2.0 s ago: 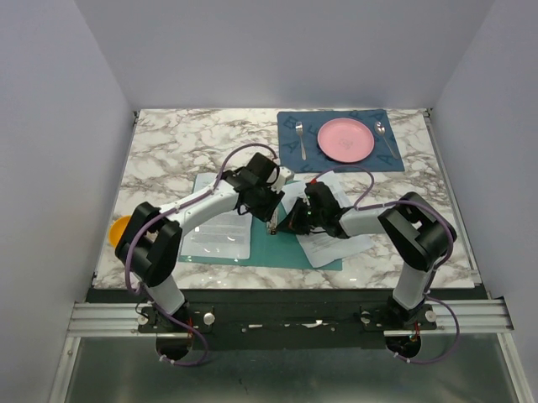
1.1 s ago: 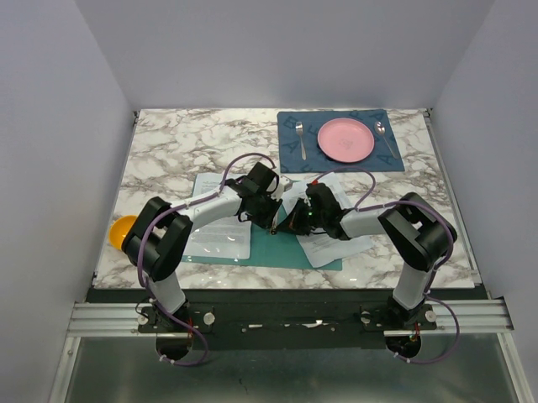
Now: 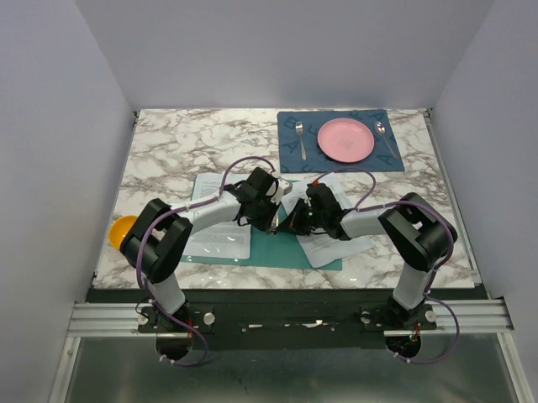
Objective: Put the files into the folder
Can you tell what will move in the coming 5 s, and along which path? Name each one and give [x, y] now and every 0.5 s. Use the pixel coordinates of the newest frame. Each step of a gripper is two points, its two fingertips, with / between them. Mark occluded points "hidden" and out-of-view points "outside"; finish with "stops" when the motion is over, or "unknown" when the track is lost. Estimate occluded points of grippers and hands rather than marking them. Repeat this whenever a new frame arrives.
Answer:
loose printed paper sheets: [324, 218] [324, 218] [324, 218] [324, 217] [324, 217] [324, 217] [324, 217] [323, 218] [317, 219] [311, 216] [308, 216]
robot's left gripper: [269, 228]/[269, 229] [269, 229]/[269, 229] [271, 231]/[271, 231] [273, 209]/[273, 209] [250, 212]/[251, 213] [246, 207]/[247, 207] [245, 212]/[245, 212] stops
robot's right gripper: [279, 228]/[279, 228] [279, 228]/[279, 228] [280, 227]/[280, 227] [279, 227]/[279, 227] [281, 227]/[281, 227] [323, 187]/[336, 194] [355, 209]/[376, 220] [351, 224]/[368, 234] [348, 237]/[356, 242] [346, 241]/[346, 241] [341, 246]/[341, 246]

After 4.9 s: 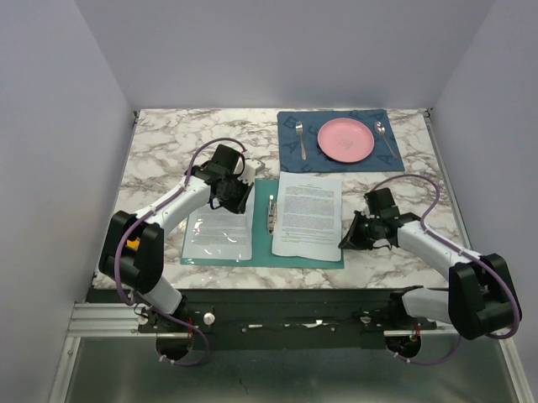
robot's left gripper: [244, 211]/[244, 211] [244, 211]/[244, 211] [243, 210]/[243, 210] [243, 210]/[243, 210] [242, 210]/[242, 210] [242, 210]/[242, 210] [242, 211]/[242, 211] [242, 211]/[242, 211] [237, 203]/[237, 203] [231, 211]/[231, 211] [231, 216]/[231, 216]
robot's right gripper: [340, 245]/[340, 245] [335, 240]/[345, 244] [339, 194]/[355, 200] [335, 189]/[349, 195] [326, 190]/[340, 194] [317, 193]/[331, 196] [323, 189]/[333, 191] [328, 188]/[345, 192] [306, 175]/[316, 179] [271, 185]/[281, 189] [265, 191]/[273, 196]

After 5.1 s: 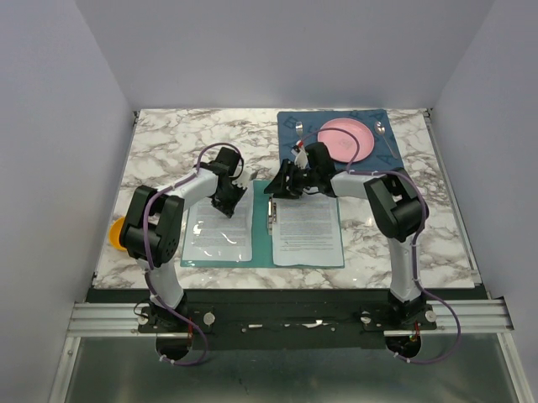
robot's left gripper: [231, 216]/[231, 216] [231, 216]/[231, 216] [230, 216]/[230, 216] [228, 216]/[228, 216] [228, 216]/[228, 216] [227, 216]/[227, 216] [229, 180]/[241, 187] [238, 174]/[251, 183] [255, 182]/[255, 182] [254, 179]/[275, 191] [257, 183]/[279, 194]
robot's right gripper: [264, 192]/[272, 196] [262, 192]/[269, 195] [261, 193]/[266, 196] [262, 197]/[267, 200] [259, 200]/[263, 202] [260, 208]/[263, 209] [267, 205]/[267, 205] [286, 216]/[286, 216] [283, 211]/[283, 211] [281, 206]/[281, 206] [274, 206]/[274, 206]

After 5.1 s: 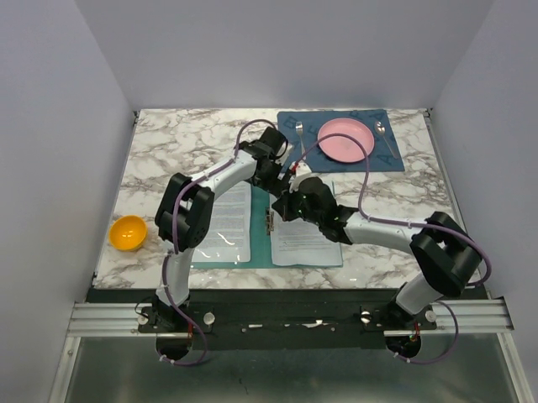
robot's right gripper: [273, 205]/[273, 205] [265, 203]/[265, 203] [259, 210]/[259, 210] [259, 218]/[259, 218] [258, 222]/[258, 222] [257, 218]/[257, 218] [255, 212]/[255, 212] [257, 218]/[257, 218] [256, 218]/[256, 218] [257, 215]/[257, 215] [258, 213]/[258, 213]

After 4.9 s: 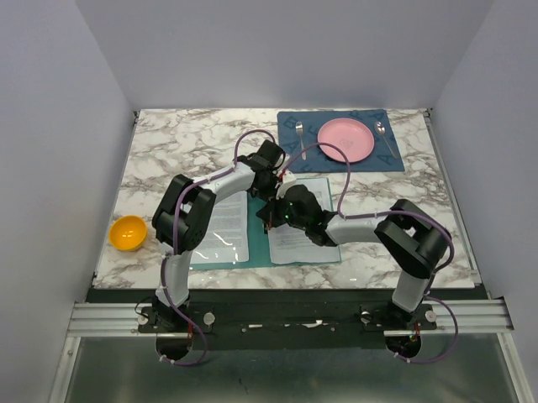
robot's left gripper: [254, 194]/[272, 203] [254, 194]/[271, 203] [255, 194]/[271, 203] [254, 195]/[270, 204] [255, 195]/[270, 204] [255, 195]/[270, 203] [255, 194]/[270, 203] [255, 194]/[269, 202] [255, 195]/[268, 203] [253, 189]/[266, 198] [238, 167]/[256, 177]
robot's right gripper: [257, 212]/[257, 212] [257, 215]/[257, 215] [258, 221]/[258, 221] [259, 222]/[259, 222] [260, 223]/[260, 223] [261, 226]/[261, 226] [261, 226]/[261, 226] [260, 227]/[260, 227] [259, 226]/[259, 226] [260, 222]/[260, 222] [258, 211]/[264, 212]

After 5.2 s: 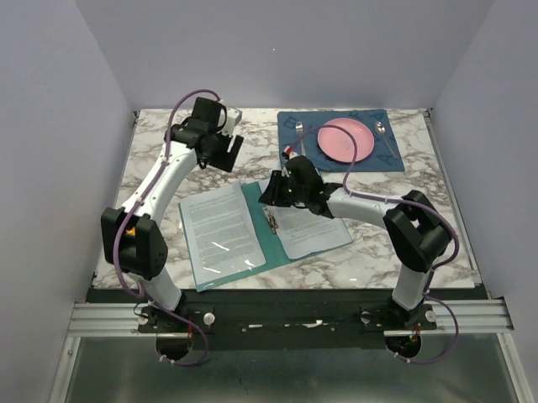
teal folder with metal clip: [261, 224] [261, 224] [261, 224] [260, 223] [260, 222] [262, 223] [276, 228] [277, 218] [276, 216] [273, 213] [269, 213]
loose printed paper sheets: [304, 212] [304, 212] [304, 212] [303, 211] [302, 211] [305, 214] [321, 227] [322, 223] [321, 219] [319, 217] [315, 217]
robot's left gripper: [211, 159]/[232, 168] [197, 198]/[218, 206] [196, 201]/[217, 209] [196, 202]/[216, 209] [196, 201]/[216, 209] [193, 200]/[214, 209] [185, 203]/[208, 210] [183, 202]/[202, 202] [193, 207]/[208, 204] [198, 208]/[211, 205] [204, 211]/[215, 208]
robot's right gripper: [260, 200]/[266, 200] [268, 217]/[273, 216] [269, 216]/[274, 215] [266, 220]/[271, 218] [265, 218]/[268, 217] [268, 218]/[270, 217] [282, 219]/[284, 219] [287, 209]/[288, 209] [288, 204]/[288, 204] [285, 202]/[285, 202] [280, 206]/[280, 206]

